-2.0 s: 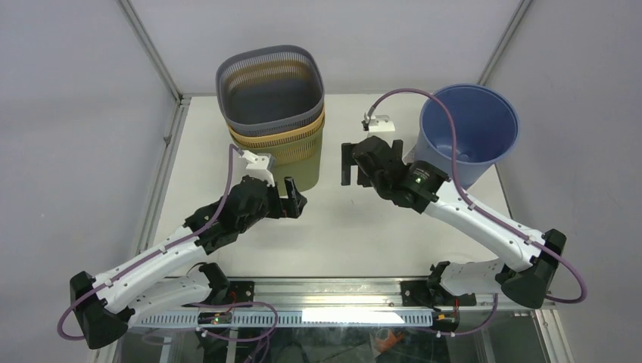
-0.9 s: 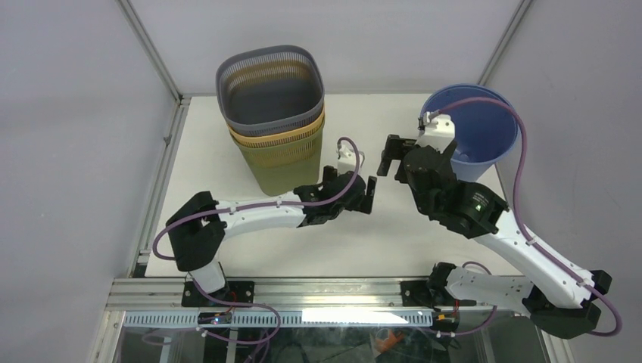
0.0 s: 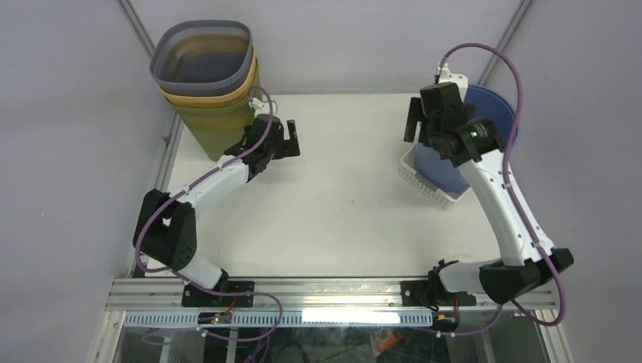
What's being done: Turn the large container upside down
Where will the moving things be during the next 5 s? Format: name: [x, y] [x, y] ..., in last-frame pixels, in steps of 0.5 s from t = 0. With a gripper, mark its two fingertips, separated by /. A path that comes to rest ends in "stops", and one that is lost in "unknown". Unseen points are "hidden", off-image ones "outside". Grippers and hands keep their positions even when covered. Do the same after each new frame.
blue bucket: [465, 139] [476, 147] [465, 131] [445, 116] [392, 138] [337, 164] [291, 184] [286, 186] [286, 183] [297, 181] [303, 175]
white perforated basket: [442, 163] [457, 171] [438, 161] stops
robot's left gripper: [268, 148]/[296, 145] [311, 180]/[338, 184] [354, 195]/[380, 202] [362, 187]/[389, 191] [296, 191]/[322, 189] [268, 181]/[294, 173] [248, 168]/[274, 158] [246, 177]/[278, 166] [231, 187]/[261, 172] [245, 185]/[276, 172] [236, 191]/[262, 173]
robot's right gripper: [417, 132]/[451, 136] [434, 134]/[434, 134] [429, 119]/[429, 119] [432, 111]/[432, 111] [364, 127]/[364, 127] [323, 148]/[323, 148] [305, 159]/[305, 160] [317, 165]/[331, 166] [322, 154]/[330, 153] [337, 155]/[337, 155] [347, 151]/[347, 151]

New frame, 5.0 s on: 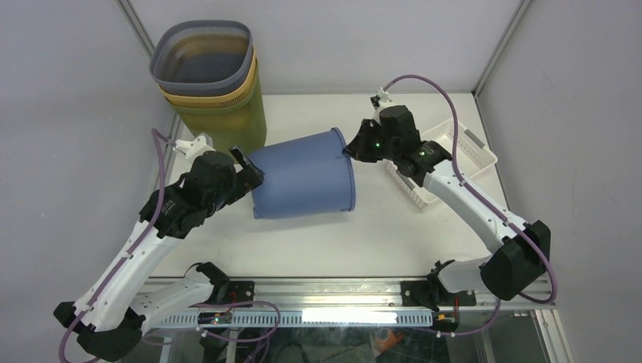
blue bucket: [302, 175] [313, 169] [319, 157] [332, 160] [334, 160] [337, 145] [342, 126] [345, 110] stops
white perforated basket: [442, 163] [442, 163] [442, 163] [442, 163] [442, 163] [442, 163] [442, 163] [442, 163] [443, 163] [404, 140] [394, 143]
robot's left gripper: [234, 190]/[261, 173] [260, 178]/[285, 164] [281, 161]/[304, 153] [288, 161]/[310, 154] [291, 184]/[313, 183] [310, 186]/[337, 188] [311, 144]/[336, 138] [320, 169]/[347, 169] [317, 201]/[344, 203] [310, 204]/[337, 203] [307, 202]/[335, 201]
robot's right gripper: [347, 151]/[347, 151] [366, 151]/[366, 151] [371, 162]/[371, 162] [373, 182]/[373, 182] [385, 163]/[403, 169] [419, 176]/[443, 184] [416, 174]/[438, 184] [397, 147]/[415, 160] [402, 154]/[403, 154] [393, 142]/[393, 142] [381, 154]/[381, 154]

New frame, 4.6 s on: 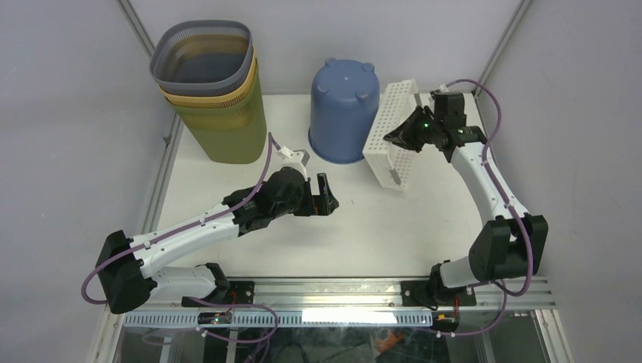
white perforated basket: [394, 134] [394, 146] [393, 155] [393, 155] [398, 155] [403, 157] [406, 163] [414, 173] [415, 173] [421, 167] [430, 157]
robot's left gripper: [309, 203]/[337, 202] [309, 201]/[337, 200] [316, 199]/[344, 199] [317, 201]/[345, 201] [317, 201]/[345, 201] [318, 201]/[345, 201] [318, 201]/[346, 201] [318, 200]/[345, 202] [299, 195]/[326, 189] [302, 200]/[328, 195] [306, 205]/[333, 202]
robot's right gripper: [386, 138]/[386, 138] [383, 157]/[385, 159] [394, 159]/[404, 169] [405, 142]/[414, 149] [411, 146]/[411, 146] [430, 155]/[430, 155] [433, 179]/[433, 179] [438, 167]/[448, 180] [354, 177]/[368, 182] [355, 179]/[368, 184] [428, 183]/[441, 192]

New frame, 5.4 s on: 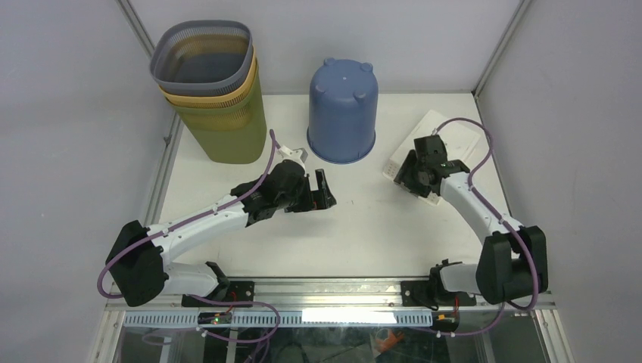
blue bucket: [343, 110] [343, 110] [343, 110] [343, 110] [343, 111] [344, 112] [357, 120] [357, 133] [347, 123] [350, 124] [359, 137]
white perforated basket: [431, 156] [442, 140] [448, 129] stops
robot's left gripper: [308, 204]/[335, 201] [311, 207]/[337, 204] [312, 201]/[338, 200] [312, 149]/[342, 149] [285, 154]/[315, 149] [285, 163]/[315, 158] [286, 163]/[316, 158] [301, 140]/[329, 132] [311, 105]/[337, 94] [306, 78]/[331, 68] [337, 98]/[355, 93]
robot's right gripper: [398, 181]/[412, 189] [429, 173]/[441, 181] [454, 155]/[465, 165] [390, 103]/[409, 113] [336, 84]/[352, 85] [350, 86]/[363, 86] [366, 103]/[378, 102] [403, 143]/[415, 142] [399, 128]/[419, 127] [406, 134]/[430, 134] [414, 141]/[442, 143]

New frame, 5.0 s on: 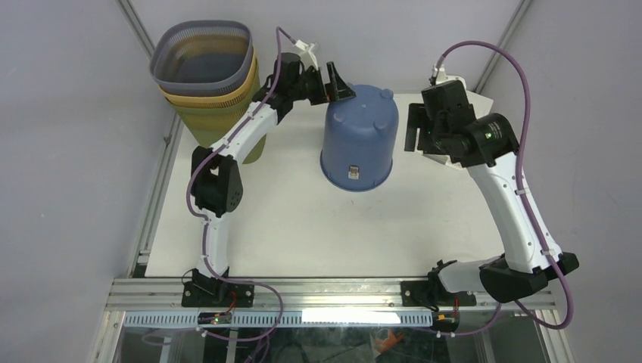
blue bucket: [359, 137] [408, 191] [403, 187] [410, 185] [464, 178] stops
grey slatted bin: [208, 78] [208, 78] [208, 78] [208, 78] [208, 78] [207, 78] [203, 78] [198, 86] [212, 100] [234, 110] [240, 103]
yellow slatted bin: [212, 90] [212, 90] [212, 90] [212, 90] [212, 90] [211, 90] [208, 91] [204, 99] [220, 114] [242, 124] [246, 121]
olive green bin: [217, 104] [217, 104] [217, 104] [217, 104] [217, 104] [216, 104] [214, 105] [210, 113] [228, 128] [249, 138] [251, 135]
robot's left gripper: [338, 98]/[356, 94] [383, 145]/[405, 144] [314, 73]/[339, 67] [248, 60]/[279, 49] [244, 71]/[280, 64] [221, 51]/[259, 47] [231, 62]/[243, 62] [235, 64]/[236, 64] [247, 84]/[249, 84] [271, 96]/[272, 96] [282, 96]/[283, 96]
robot's right gripper: [414, 141]/[443, 143] [413, 129]/[442, 131] [373, 165]/[394, 159] [323, 178]/[347, 173] [395, 172]/[422, 176] [355, 160]/[381, 164] [349, 163]/[374, 165] [341, 163]/[365, 165] [298, 130]/[317, 137] [274, 118]/[289, 125] [280, 124]/[291, 131]

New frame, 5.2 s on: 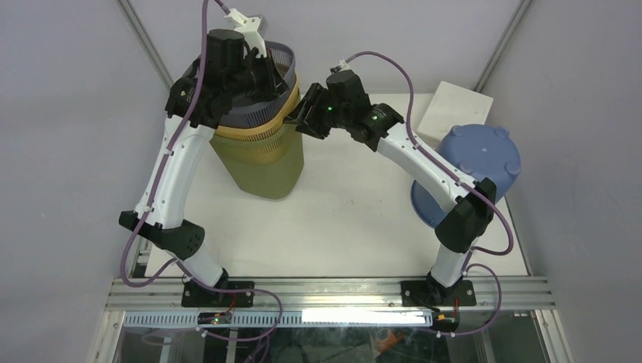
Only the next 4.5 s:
blue bucket: [466, 178] [466, 178] [466, 178] [466, 178] [466, 178] [466, 178] [466, 178] [468, 179] [472, 182] [484, 187]
grey slatted bin: [242, 101] [236, 86] [230, 77] [225, 69] [214, 50] [220, 38] [267, 46] [322, 68] [367, 108] [396, 164]
yellow slatted bin: [247, 119] [247, 119] [247, 119] [246, 119] [241, 114] [232, 107] stops
olive green bin: [252, 133] [252, 132] [252, 132] [252, 132] [245, 128] [236, 121] stops
robot's left gripper: [288, 86]/[289, 86] [282, 75]/[284, 75] [266, 65]/[267, 65] [258, 52]/[259, 52] [252, 21]/[254, 21] [233, 3]/[235, 3] [242, 2]/[243, 3] [297, 5]/[298, 5] [336, 38]/[336, 38] [351, 110]/[352, 110]
robot's right gripper: [284, 121]/[295, 129] [285, 126]/[296, 133] [284, 117]/[299, 126] [278, 118]/[293, 127] [266, 113]/[278, 123] [260, 117]/[281, 128] [323, 107]/[338, 111] [348, 113]/[364, 116] [389, 150]/[415, 153] [413, 153]/[443, 157]

